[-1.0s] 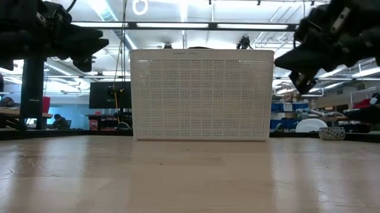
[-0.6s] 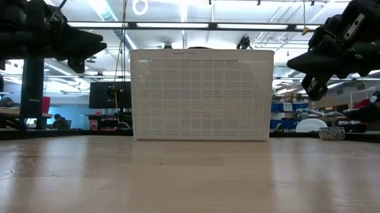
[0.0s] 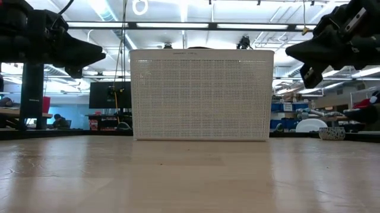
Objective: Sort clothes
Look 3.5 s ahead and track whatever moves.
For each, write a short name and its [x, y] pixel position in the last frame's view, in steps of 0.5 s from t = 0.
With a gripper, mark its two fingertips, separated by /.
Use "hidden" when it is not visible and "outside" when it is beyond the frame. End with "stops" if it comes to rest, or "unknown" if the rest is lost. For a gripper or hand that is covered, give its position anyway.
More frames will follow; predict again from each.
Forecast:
robot's right gripper: [287, 45]/[287, 45] [296, 55]/[296, 56] [299, 50]/[299, 51] [290, 70]/[290, 70] [289, 66]/[289, 67] stops

